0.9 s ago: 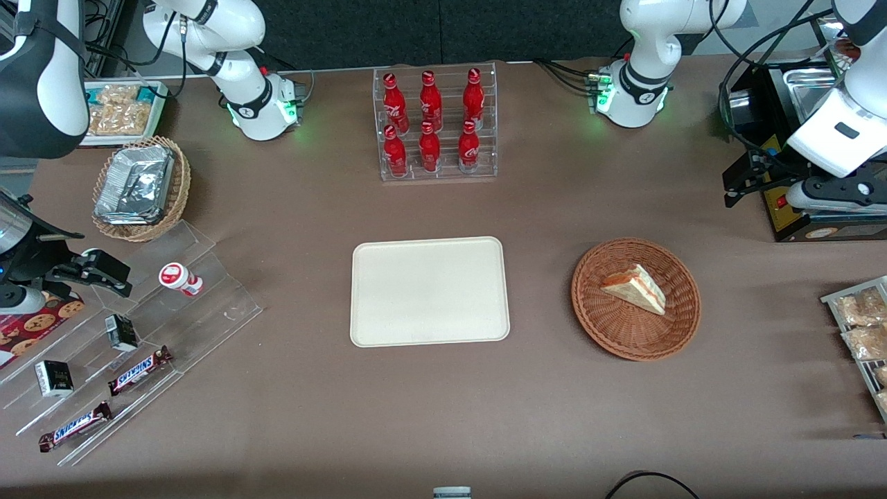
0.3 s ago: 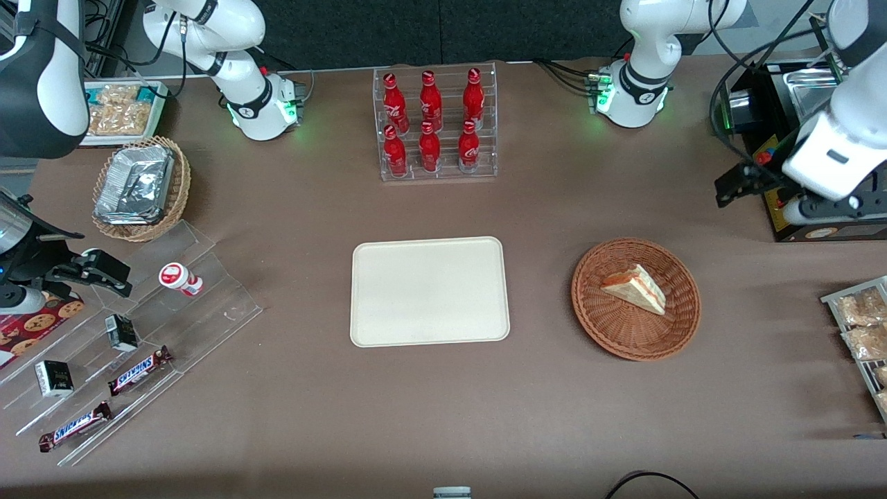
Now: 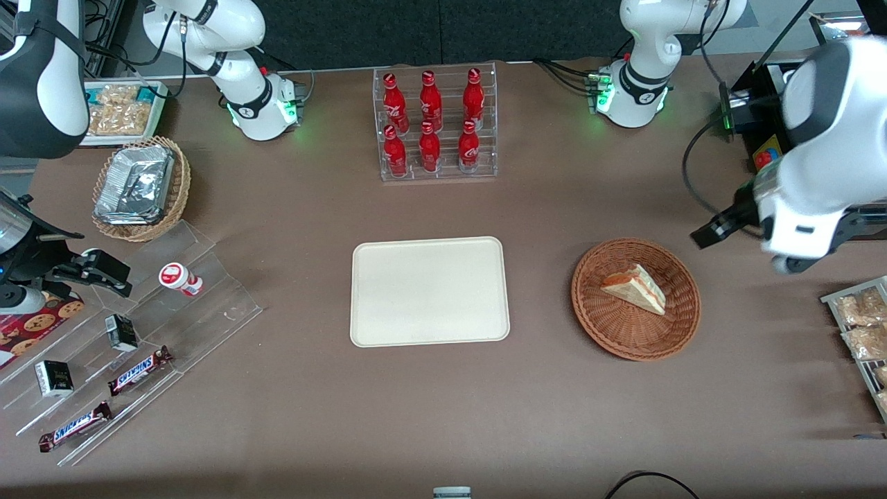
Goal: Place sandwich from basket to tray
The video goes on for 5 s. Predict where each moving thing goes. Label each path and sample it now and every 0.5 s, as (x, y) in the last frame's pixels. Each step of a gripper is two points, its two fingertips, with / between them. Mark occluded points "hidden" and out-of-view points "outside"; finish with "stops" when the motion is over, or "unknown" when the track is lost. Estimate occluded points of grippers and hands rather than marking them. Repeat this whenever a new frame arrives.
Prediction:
triangular sandwich: (635, 288) (635, 288) (635, 288) (635, 288) (635, 288) (636, 298) (601, 295) (532, 281) (465, 275) (437, 279) (429, 286)
gripper: (698, 236)/(738, 208) (663, 279)/(687, 245) (641, 288)/(661, 257) (632, 299)/(649, 269) (627, 299)/(640, 275) (632, 302)/(638, 292) (611, 297)/(619, 287) (517, 268)/(527, 262) (450, 258)/(457, 256) (431, 264)/(438, 264) (427, 279)/(434, 279)

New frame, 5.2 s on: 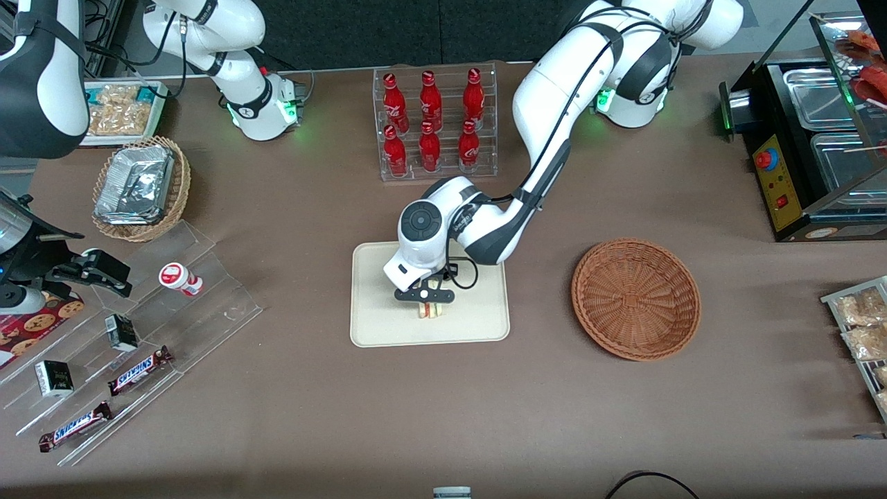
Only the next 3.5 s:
gripper: (426, 280)/(434, 280) (408, 286)/(442, 286) (478, 315)/(521, 311) (589, 304)/(634, 307) (708, 256)/(758, 260) (748, 216)/(804, 216) (753, 207)/(812, 206) (738, 202)/(796, 201)

